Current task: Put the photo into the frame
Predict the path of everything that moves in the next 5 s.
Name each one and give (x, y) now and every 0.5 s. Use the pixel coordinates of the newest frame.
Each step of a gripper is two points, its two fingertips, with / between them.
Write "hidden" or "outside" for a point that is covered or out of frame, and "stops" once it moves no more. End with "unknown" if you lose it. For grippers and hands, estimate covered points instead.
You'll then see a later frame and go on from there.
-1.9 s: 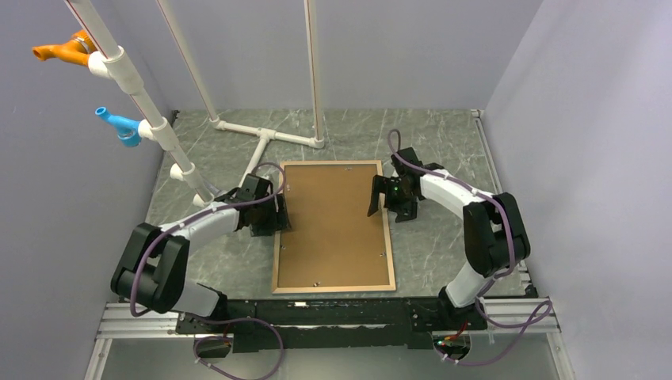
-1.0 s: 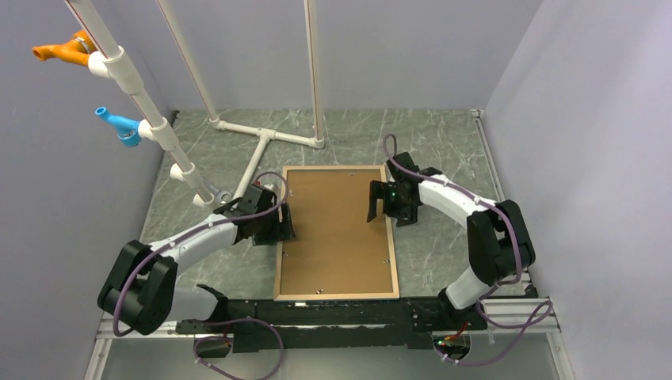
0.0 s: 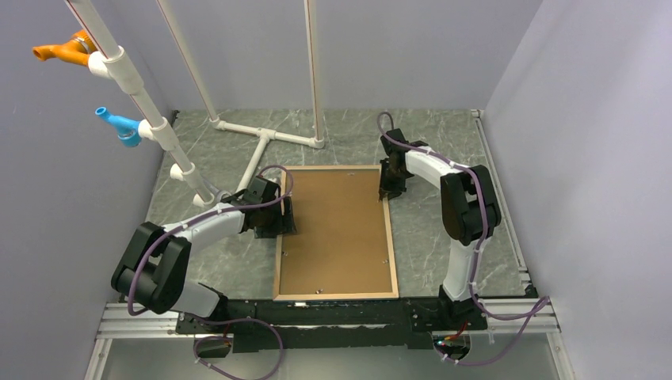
blue wooden picture frame: (335, 231) (335, 231) (335, 231) (335, 231) (335, 231) (335, 231) (336, 231) (339, 230) (352, 226) (350, 228) (345, 226)
robot's left gripper: (275, 235)/(296, 232) (273, 234)/(293, 230) (269, 216)/(290, 212) (274, 200)/(293, 198) (278, 192)/(293, 191) (285, 191)/(285, 191) (274, 197)/(291, 195) (273, 236)/(290, 232) (301, 212)/(317, 211) (314, 191)/(331, 193) (295, 205)/(315, 208)
robot's right gripper: (382, 198)/(386, 199) (379, 197)/(390, 199) (372, 198)/(399, 204) (372, 208)/(398, 214) (371, 209)/(398, 215) (373, 209)/(400, 214) (374, 210)/(401, 216) (377, 228)/(404, 235) (373, 249)/(400, 256) (353, 272)/(380, 281) (336, 260)/(360, 267)

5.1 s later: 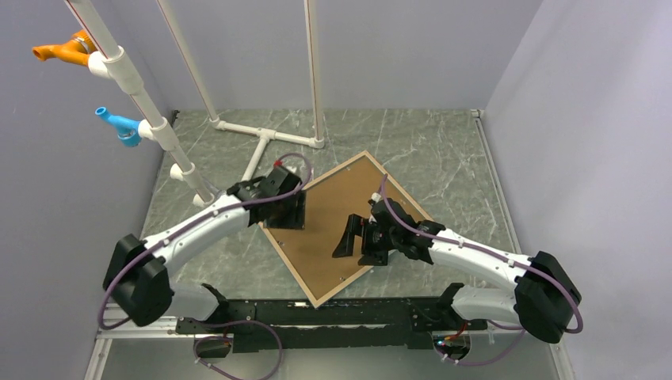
blue wooden picture frame: (343, 225) (343, 225) (348, 223) (357, 220) (355, 224) (354, 229) (352, 233) (352, 233) (352, 233) (352, 233) (346, 234)
robot's left gripper: (283, 226)/(303, 226) (275, 262)/(294, 258) (285, 259)/(293, 258) (288, 239)/(295, 240) (284, 242)/(291, 243) (283, 240)/(296, 242) (275, 237)/(296, 237) (276, 222)/(296, 220) (279, 221)/(288, 220) (282, 220)/(282, 220) (269, 220)/(292, 215)
robot's right gripper: (334, 254)/(358, 261) (345, 233)/(368, 242) (381, 215)/(404, 228) (421, 206)/(443, 224) (418, 208)/(438, 227) (413, 222)/(432, 240) (413, 223)/(432, 243) (410, 220)/(428, 239) stops

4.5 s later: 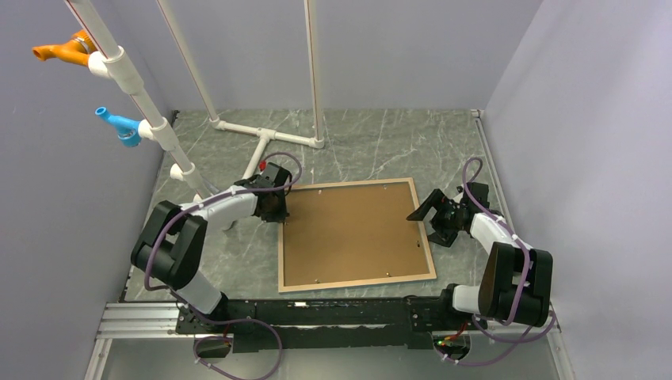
blue wooden picture frame: (352, 233) (345, 234) (339, 235) (335, 235) (335, 235) (334, 234) (332, 229) (335, 219) (336, 215) (334, 214) (333, 208)
robot's left gripper: (281, 220)/(282, 219) (270, 221)/(292, 215) (261, 246)/(283, 240) (255, 250)/(278, 245) (254, 251)/(277, 245) (254, 251)/(277, 245) (256, 250)/(279, 245) (255, 236)/(281, 232) (264, 230)/(292, 234) (280, 230)/(307, 242) (299, 239)/(323, 259)
robot's right gripper: (408, 218)/(426, 237) (408, 218)/(426, 236) (387, 226)/(410, 240) (390, 232)/(418, 240) (391, 244)/(412, 247) (403, 248)/(407, 248) (404, 248)/(405, 248) (401, 238)/(407, 239) (393, 239)/(415, 245) (398, 253)/(401, 254) (398, 243)/(402, 243)

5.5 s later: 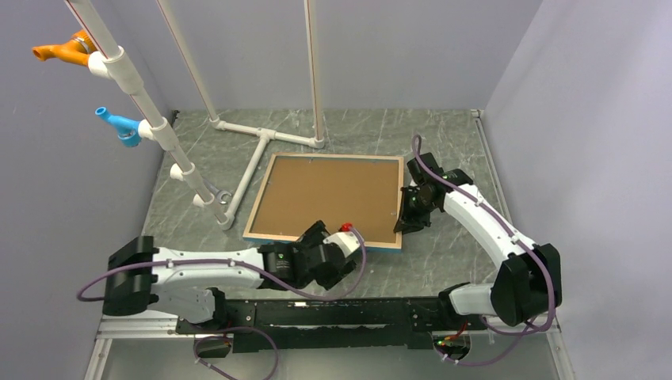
blue wooden picture frame: (330, 199) (328, 200) (326, 199) (320, 193) (317, 189) (314, 193) (315, 196) (316, 200) (318, 210) (321, 215) (322, 215)
robot's left gripper: (315, 241)/(336, 267) (310, 230)/(329, 249) (313, 233)/(319, 240) (308, 233)/(309, 235) (301, 232)/(303, 235) (297, 235)/(299, 238) (298, 238)/(300, 242) (299, 240)/(301, 244) (309, 244)/(309, 244) (315, 246)/(327, 265) (315, 248)/(336, 270)
robot's right gripper: (397, 230)/(400, 231) (396, 230)/(400, 231) (394, 229)/(398, 230) (380, 215)/(401, 220) (385, 186)/(412, 184) (388, 199)/(412, 170) (390, 225)/(399, 184) (399, 239)/(399, 204) (393, 248)/(394, 213) (384, 238)/(396, 203) (384, 217)/(412, 219)

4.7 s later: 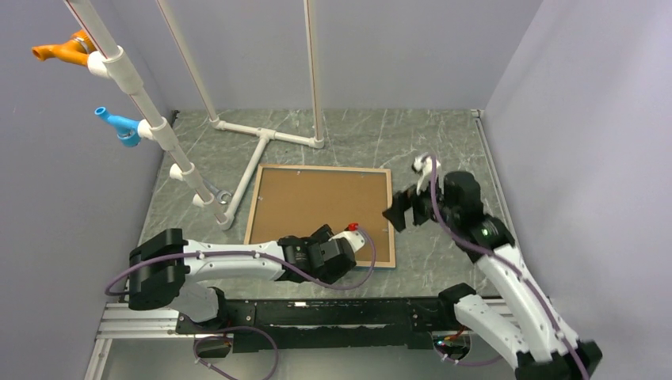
blue wooden picture frame: (321, 215) (322, 215) (322, 215) (322, 210) (319, 200) (318, 199) (316, 192) (314, 185) (314, 181) (315, 183) (316, 186)
robot's left gripper: (315, 248)/(332, 269) (315, 247)/(336, 267) (314, 239)/(336, 260) (309, 236)/(330, 261) (310, 235)/(326, 260) (306, 229)/(312, 238) (302, 227)/(304, 231) (292, 218)/(296, 223) (287, 221)/(292, 226) stops
robot's right gripper: (383, 212)/(408, 196) (388, 247)/(409, 251) (388, 253)/(394, 254) (391, 243)/(392, 244) (390, 231)/(392, 232) (388, 232)/(389, 232) (375, 219)/(389, 221) (385, 185)/(408, 164) (378, 206)/(391, 165) (365, 209)/(363, 172) (343, 218)/(338, 200)

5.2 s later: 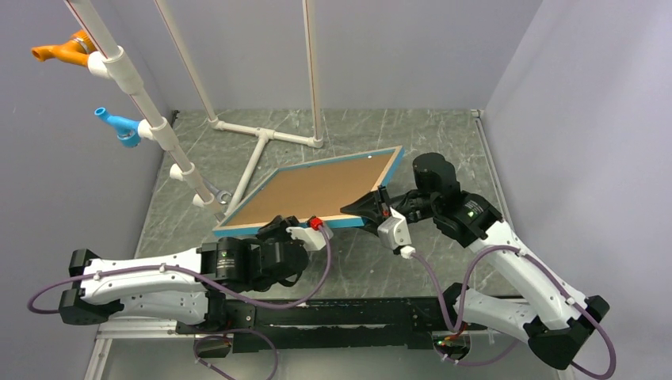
blue wooden picture frame: (316, 190) (321, 196) (315, 201) (312, 203) (304, 226) (307, 228) (319, 220) (333, 224) (333, 224) (333, 223) (338, 220)
robot's left gripper: (282, 220)/(287, 226) (293, 208)/(317, 233) (299, 195)/(327, 223) (296, 194)/(326, 221) (301, 197)/(332, 221) (302, 208)/(331, 225) (290, 224)/(318, 234) (271, 219)/(301, 222) (250, 226)/(279, 226) (250, 221)/(278, 220) (264, 227)/(291, 228)
robot's right gripper: (343, 218)/(341, 212) (352, 221)/(351, 212) (365, 214)/(366, 205) (363, 189)/(365, 180) (371, 201)/(372, 198) (383, 207)/(389, 206) (395, 198)/(405, 198) (406, 190)/(430, 189) (399, 195)/(426, 202) (388, 229)/(412, 242) (386, 211)/(410, 223)

